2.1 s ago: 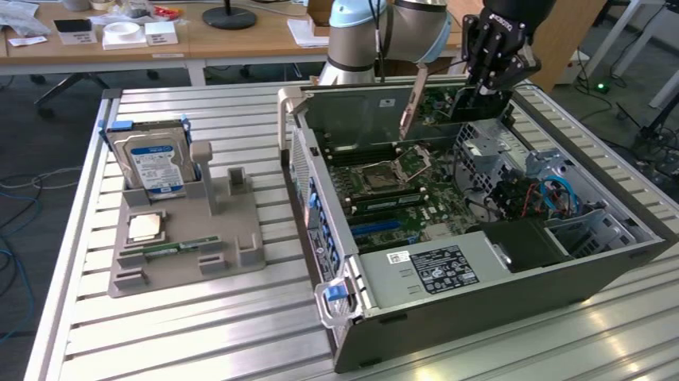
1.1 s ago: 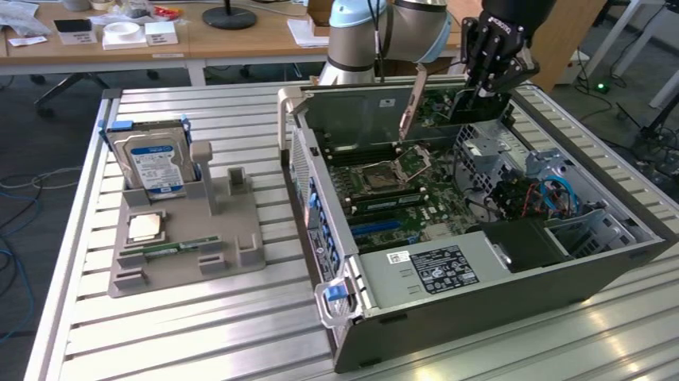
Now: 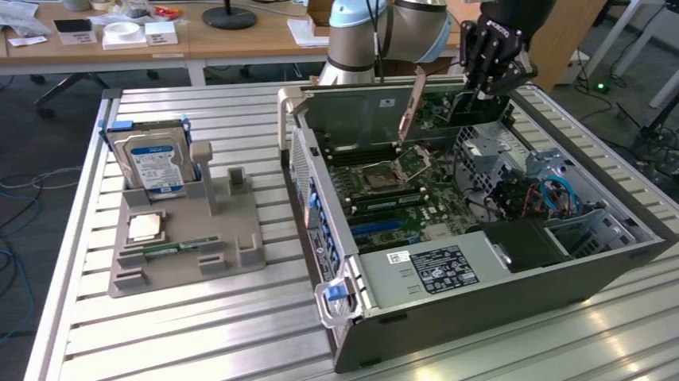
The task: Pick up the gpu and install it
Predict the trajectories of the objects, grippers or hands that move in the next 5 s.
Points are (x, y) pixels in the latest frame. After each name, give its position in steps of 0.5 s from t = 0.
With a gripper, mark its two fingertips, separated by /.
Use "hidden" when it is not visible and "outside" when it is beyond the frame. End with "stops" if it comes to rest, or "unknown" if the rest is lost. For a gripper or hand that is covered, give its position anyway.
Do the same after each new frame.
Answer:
graphics card with metal bracket: (454, 108) (454, 109) (454, 109) (454, 110) (453, 111) (453, 111) (452, 114) (450, 117) stops
gripper: (466, 102)/(472, 109) (466, 102)/(472, 109) (466, 103)/(472, 110) (466, 104)/(472, 110) (466, 104)/(472, 110) (465, 105)/(471, 112) (464, 108)/(470, 115) (462, 112)/(468, 119) stops

